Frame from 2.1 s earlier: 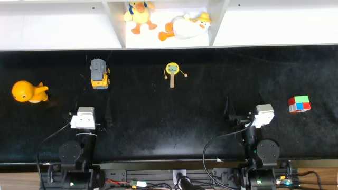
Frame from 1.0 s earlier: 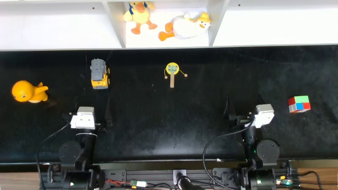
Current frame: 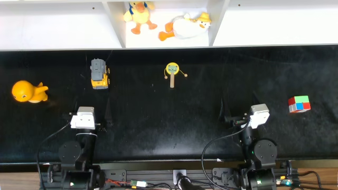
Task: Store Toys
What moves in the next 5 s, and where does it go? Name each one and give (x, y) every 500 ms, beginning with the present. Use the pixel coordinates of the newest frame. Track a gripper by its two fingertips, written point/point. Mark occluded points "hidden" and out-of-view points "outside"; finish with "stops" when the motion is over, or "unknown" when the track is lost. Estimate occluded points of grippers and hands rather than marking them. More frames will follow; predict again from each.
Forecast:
orange toy dinosaur: (29, 92) (29, 92) (29, 92) (29, 92) (29, 92) (29, 92) (29, 92) (25, 89) (23, 63) (23, 43) (25, 35)
robot's left gripper: (79, 97)/(108, 99) (79, 97)/(108, 99) (79, 99)/(108, 102) (49, 88)/(80, 91) (4, 112)/(34, 105) (0, 99)/(30, 94) (7, 96)/(31, 93) (17, 93)/(20, 93) (14, 65)/(16, 65) (8, 40)/(10, 40) (20, 31)/(23, 31)

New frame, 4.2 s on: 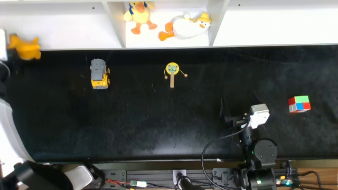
orange toy dinosaur: (22, 47) (24, 40) (26, 32) (28, 26) (28, 31) stops
robot's left gripper: (9, 48)/(12, 48) (17, 36)/(20, 36) (18, 32)/(20, 32) (19, 28)/(21, 28) (19, 34)/(22, 34) (18, 33)/(21, 32) (22, 30)/(25, 29) (12, 30)/(36, 28) (8, 29)/(39, 27) (8, 29)/(39, 27) (7, 34)/(38, 31)

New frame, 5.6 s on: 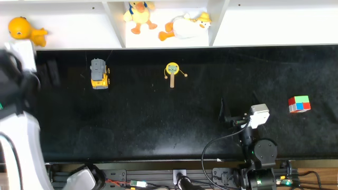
grey and yellow toy truck: (100, 74) (100, 74) (100, 74) (100, 74) (100, 74) (99, 71) (92, 69) (87, 44) (88, 27) stops
robot's left gripper: (22, 68)/(54, 64) (70, 83)/(96, 80) (87, 83)/(111, 79) (85, 79)/(109, 78) (90, 80)/(110, 81) (93, 77)/(104, 78) (85, 76)/(97, 77) (80, 46)/(92, 48) (75, 33)/(100, 35) (74, 47)/(101, 50) (65, 63)/(97, 66)

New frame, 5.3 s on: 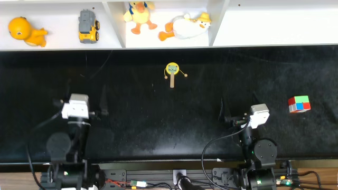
robot's left gripper: (72, 80)/(104, 85) (78, 96)/(108, 99) stops
robot's right gripper: (222, 98)/(250, 93) (222, 98)/(250, 93) (222, 98)/(250, 93) (222, 98)/(250, 93) (210, 104)/(237, 102) (172, 97)/(199, 91) (153, 83)/(178, 82) (162, 82)/(186, 82) (160, 82)/(184, 82) (164, 82)/(187, 81) (169, 84)/(180, 84)

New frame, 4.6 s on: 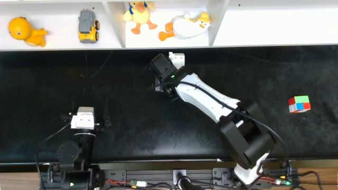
yellow rattle drum: hidden hidden hidden hidden (244, 40) (240, 25) (235, 24) (231, 23) stops
robot's right gripper: (164, 83)/(188, 82) (171, 84)/(177, 84) (172, 86)/(175, 86) (219, 95)/(222, 95) (242, 69)/(245, 69) (239, 40)/(241, 39) (225, 36)/(238, 33) (222, 47)/(248, 42) (232, 99)/(261, 93) (244, 94)/(274, 92) (301, 124)/(333, 126)

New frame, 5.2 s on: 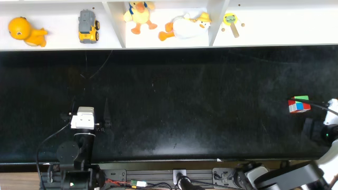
multicoloured puzzle cube: (299, 104) (299, 104) (299, 104) (299, 104) (298, 103) (307, 74) (314, 43) (301, 30) (299, 28) stops
robot's right gripper: (303, 125)/(333, 128) (286, 111)/(311, 111) (284, 104)/(309, 103) (290, 105)/(307, 104) (292, 104)/(304, 104) (301, 74)/(315, 73) (306, 43)/(320, 42) (294, 30)/(307, 29) (293, 28)/(306, 27) (286, 28)/(313, 27) (274, 44)/(301, 41)

